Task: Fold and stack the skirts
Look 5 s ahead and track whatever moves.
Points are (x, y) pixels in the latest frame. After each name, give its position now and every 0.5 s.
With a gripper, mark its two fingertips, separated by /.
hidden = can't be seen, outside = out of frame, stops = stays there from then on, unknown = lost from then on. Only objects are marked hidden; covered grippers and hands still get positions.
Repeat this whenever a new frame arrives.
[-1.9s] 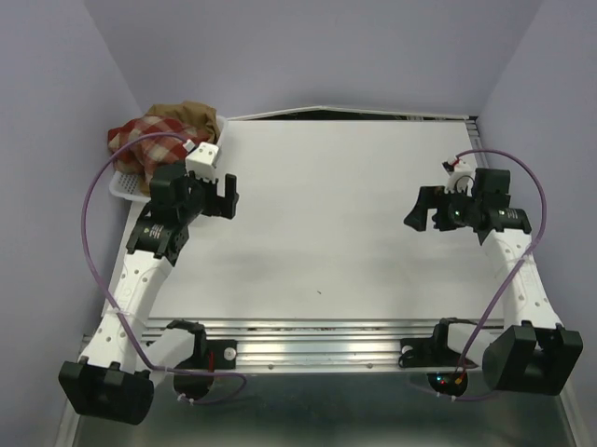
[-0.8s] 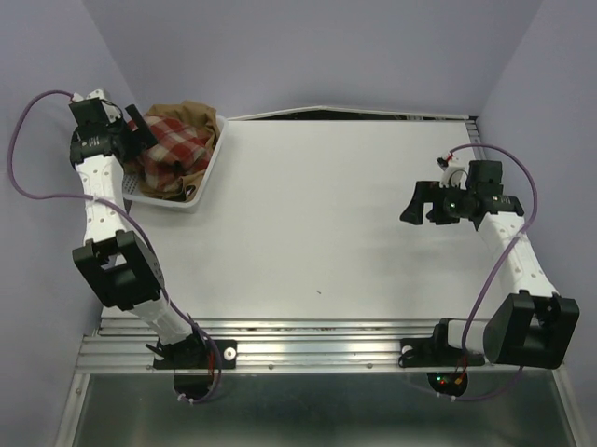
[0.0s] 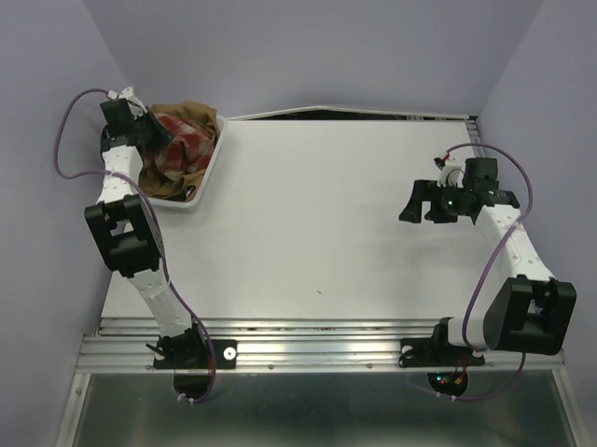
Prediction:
red plaid skirt: (178, 147) (262, 61) (307, 259) (297, 245) (293, 239) (296, 236) (306, 226) (335, 201) (366, 184) (374, 180) (373, 173)
robot's left gripper: (173, 135)/(173, 135) (250, 57)/(250, 57) (292, 232)/(293, 234) (284, 154)/(297, 169) (253, 186)/(268, 202) (235, 205)/(254, 225) (237, 210)/(254, 229) (275, 211)/(289, 236) (312, 227)/(330, 248) (300, 214)/(322, 226) (301, 214)/(312, 219)
robot's right gripper: (400, 217)/(424, 216) (403, 200)/(428, 200) (416, 199)/(443, 195) (387, 221)/(404, 209) (335, 263)/(342, 247) (324, 275)/(329, 271) (342, 194)/(342, 194) (358, 128)/(358, 128) (371, 109)/(371, 109) (372, 105)/(372, 105) (378, 95)/(378, 95)

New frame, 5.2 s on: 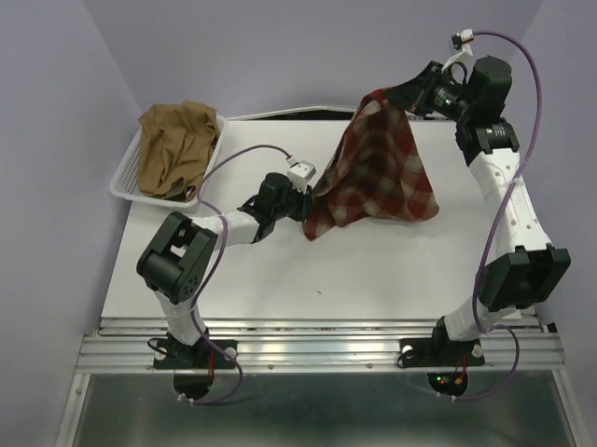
red plaid skirt: (373, 170) (349, 150) (345, 173) (351, 233) (326, 233) (326, 231) (326, 227) (330, 221) (336, 216) stops
robot's left gripper: (312, 205)/(315, 206) (275, 131)/(275, 131) (241, 156)/(241, 156) (260, 175)/(260, 175) (251, 130)/(276, 143) (248, 171)/(265, 184) (246, 201)/(256, 213) (265, 232)/(267, 241) (309, 236)/(313, 255) (251, 230)/(254, 253) (249, 227)/(249, 251)
robot's right gripper: (386, 91)/(386, 91) (463, 85)/(463, 85) (477, 117)/(477, 117) (467, 140)/(467, 140) (431, 137)/(451, 149) (401, 196)/(415, 193) (393, 246)/(405, 243) (385, 193)/(392, 190) (383, 168)/(400, 158) (366, 281)/(368, 260) (388, 305)/(390, 283)

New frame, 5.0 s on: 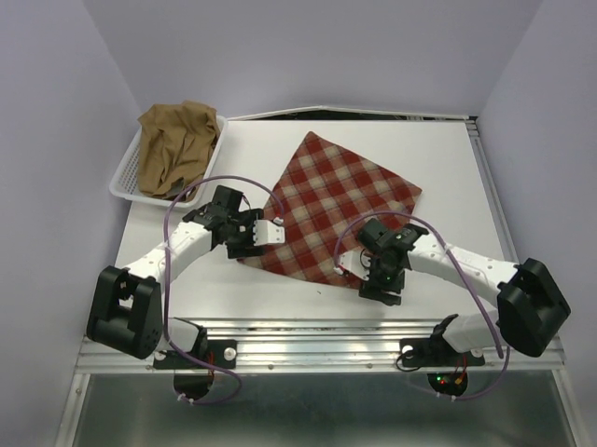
red plaid skirt: (336, 216) (336, 216) (336, 215) (333, 211) (329, 209) (310, 209) (303, 230) (299, 230) (293, 220) (290, 212) (286, 208)
robot's left gripper: (249, 227)/(250, 251) (254, 232)/(251, 256) (250, 246)/(243, 267) (249, 255)/(246, 264) (244, 246)/(244, 246) (239, 215)/(239, 215) (234, 202)/(234, 202) (237, 181)/(237, 181) (240, 170)/(240, 170) (239, 154)/(244, 162) (227, 133)/(248, 153)
robot's right gripper: (388, 305)/(390, 283) (386, 296)/(388, 281) (385, 284)/(385, 284) (378, 281)/(378, 281) (380, 278)/(380, 278) (370, 256)/(370, 256) (385, 264)/(385, 264) (376, 227)/(376, 227) (370, 219)/(370, 219) (362, 212)/(371, 202) (353, 179)/(365, 171)

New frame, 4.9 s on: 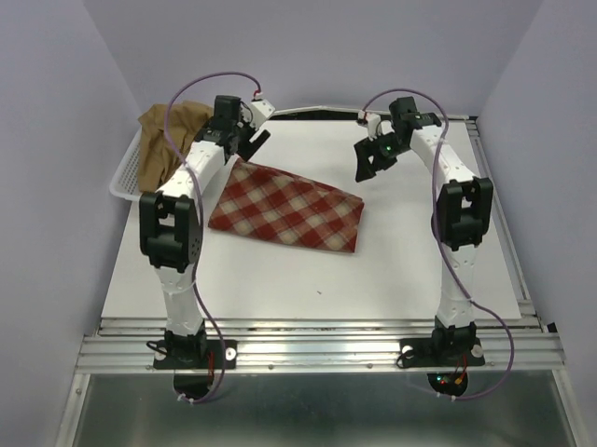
red plaid skirt: (286, 208) (286, 212) (301, 212) (316, 213) (319, 216) stops
robot's left gripper: (229, 128)/(250, 148) (224, 201)/(236, 214) (236, 199)/(245, 207) (263, 167)/(278, 182) (251, 147)/(274, 165) (255, 160)/(278, 175) (255, 161)/(279, 175) (255, 165)/(278, 179) (260, 171)/(283, 185) (294, 190)/(316, 213) (332, 239)/(349, 255)
robot's right gripper: (356, 181)/(369, 172) (351, 207)/(357, 205) (362, 241)/(362, 241) (350, 262)/(355, 259) (350, 220)/(359, 222) (345, 214)/(354, 220) (343, 215)/(346, 217) (344, 203)/(344, 203) (348, 220)/(352, 223) (363, 223)/(376, 231) (356, 251)/(363, 258)

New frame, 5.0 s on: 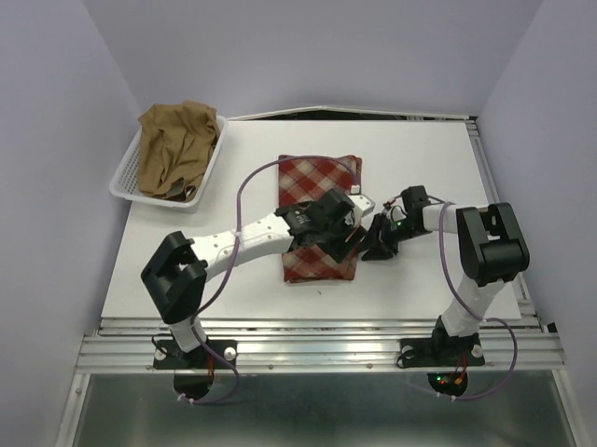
robot's left gripper: (332, 239)/(349, 255) (340, 255)/(352, 266) (351, 253)/(351, 253) (356, 252)/(356, 252) (345, 245)/(356, 253) (343, 129)/(364, 136) (329, 166)/(354, 177) (257, 153)/(277, 183) (278, 229)/(272, 258) (296, 252)/(283, 272) (297, 262)/(284, 277)
robot's right gripper: (356, 251)/(363, 258) (353, 252)/(357, 256) (354, 254)/(354, 254) (353, 253)/(353, 253) (354, 254)/(354, 254) (354, 254)/(354, 254) (348, 247)/(358, 256) (373, 227)/(389, 213) (367, 284)/(362, 254) (357, 279)/(348, 255) (346, 277)/(341, 269)

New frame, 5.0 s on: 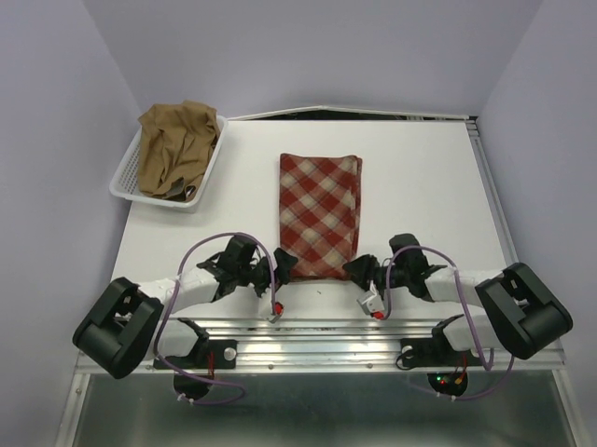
red plaid skirt: (321, 217) (321, 216) (316, 218) (309, 235) (308, 230) (308, 231) (308, 231) (307, 230) (306, 225) (304, 217) (304, 217)
robot's left gripper: (297, 261)/(284, 278) (291, 271)/(290, 273) (292, 257)/(291, 259) (288, 247)/(288, 250) (277, 200)/(279, 202) (277, 200)/(279, 202) (262, 185)/(282, 194) (280, 183)/(291, 191) (288, 201)/(296, 198) (263, 143)/(283, 149) (204, 154)/(234, 151)
robot's right gripper: (346, 278)/(341, 268) (342, 273)/(342, 272) (345, 252)/(345, 252) (349, 229)/(350, 228) (346, 197)/(346, 197) (340, 202)/(340, 202) (335, 195)/(352, 187) (319, 209)/(328, 207) (314, 219)/(325, 222) (309, 183)/(330, 175) (284, 233)/(311, 223)

